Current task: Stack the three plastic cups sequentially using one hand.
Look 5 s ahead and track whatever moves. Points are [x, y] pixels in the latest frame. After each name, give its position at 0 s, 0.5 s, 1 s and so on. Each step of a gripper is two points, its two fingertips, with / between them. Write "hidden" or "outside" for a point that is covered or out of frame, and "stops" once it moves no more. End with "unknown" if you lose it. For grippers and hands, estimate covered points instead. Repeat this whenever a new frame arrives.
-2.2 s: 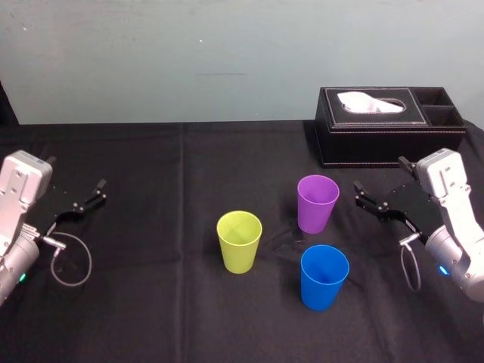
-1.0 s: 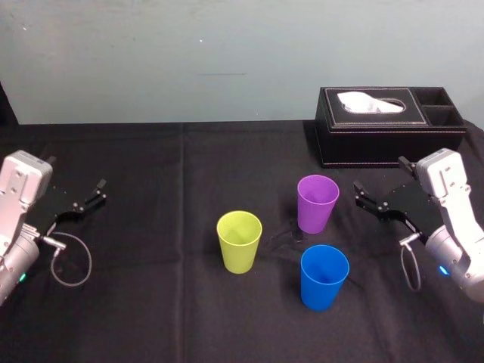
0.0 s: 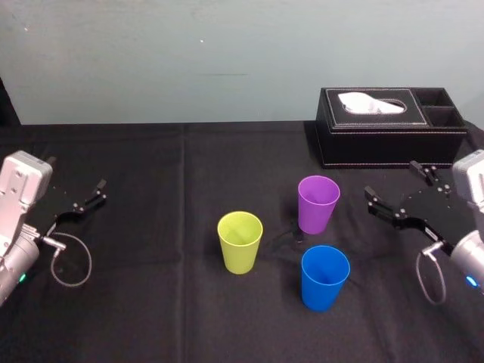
robot's right gripper: [366, 185]/[407, 163] [375, 200]/[416, 170] [383, 234]/[420, 198] [366, 271]/[400, 232] [346, 291]/[378, 251] [336, 301]/[367, 262] [330, 302]/[361, 265] [326, 301]/[357, 266] [322, 296]/[353, 262] [316, 294]/[348, 261] [312, 291]/[343, 258]

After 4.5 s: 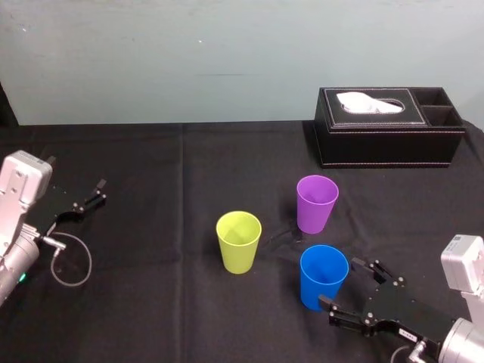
blue plastic cup: [324, 277] [324, 277] [324, 277] [324, 277] [324, 276] [324, 275] [323, 267] [318, 248] [314, 228] [302, 212] [278, 201]
robot's right gripper: [316, 294]/[348, 261] [312, 291]/[343, 258] [305, 286]/[336, 254] [296, 281]/[327, 249] [297, 280]/[326, 250] [300, 276]/[323, 253] [300, 276]/[323, 253] [305, 266]/[329, 242] [300, 236]/[325, 209] [271, 214]/[297, 185] [247, 201]/[273, 172]

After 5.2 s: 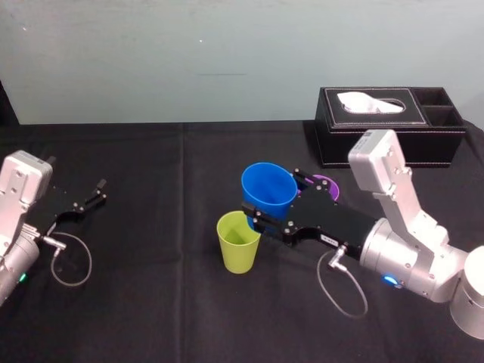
blue plastic cup: [268, 197] [258, 200] [250, 204] [246, 204] [244, 204] [241, 208] [238, 215] [237, 218] [239, 228] [240, 235] [240, 235]
robot's right gripper: [241, 201]/[266, 172] [231, 204]/[256, 177] [223, 207]/[248, 181] [219, 208]/[244, 182] [219, 206]/[243, 180] [216, 210]/[241, 184] [213, 220]/[237, 194] [213, 222]/[237, 196] [211, 224]/[241, 193] [210, 226]/[242, 191] [221, 216]/[256, 182]

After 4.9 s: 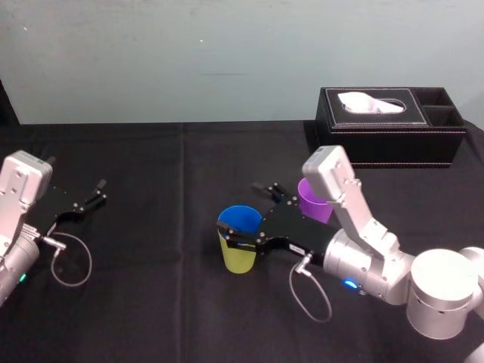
robot's right gripper: [216, 219]/[250, 185] [260, 201]/[297, 171] [302, 204]/[340, 177] [317, 219]/[355, 196] [317, 229]/[355, 209] [314, 230]/[352, 210] [309, 227]/[346, 208] [302, 218]/[339, 200] [302, 214]/[339, 197] [303, 212]/[341, 195] [303, 209]/[340, 193]

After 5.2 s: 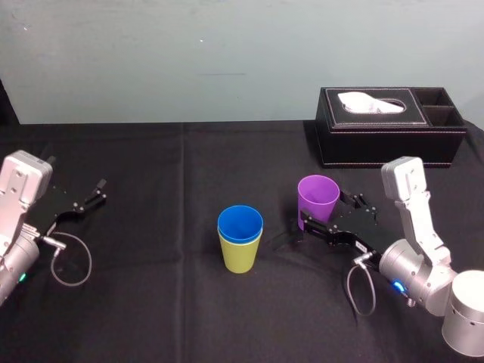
purple plastic cup: [317, 203] [317, 203] [317, 203] [317, 203] [317, 203] [319, 201] [319, 200] [323, 195] [330, 185] [307, 186] [284, 186]
robot's right gripper: [301, 208]/[338, 191] [297, 206]/[334, 189] [296, 206]/[333, 189] [295, 202]/[331, 184] [295, 201]/[330, 185] [299, 199]/[326, 186] [299, 199]/[326, 186] [303, 194]/[330, 180] [309, 186]/[337, 170] [294, 178]/[323, 158] [262, 181]/[291, 156]

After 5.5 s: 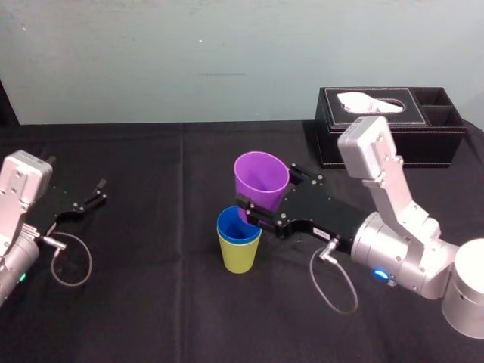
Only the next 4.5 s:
purple plastic cup: [260, 186] [251, 193] [247, 197] [245, 200] [244, 203] [243, 207] [241, 216] [240, 225] stops
robot's right gripper: [235, 193]/[263, 167] [227, 200]/[254, 174] [224, 204]/[251, 178] [222, 207]/[248, 181] [220, 209]/[247, 184] [220, 212]/[246, 187] [219, 213]/[246, 188] [216, 218]/[251, 184] [225, 211]/[261, 178] [276, 194]/[316, 166]

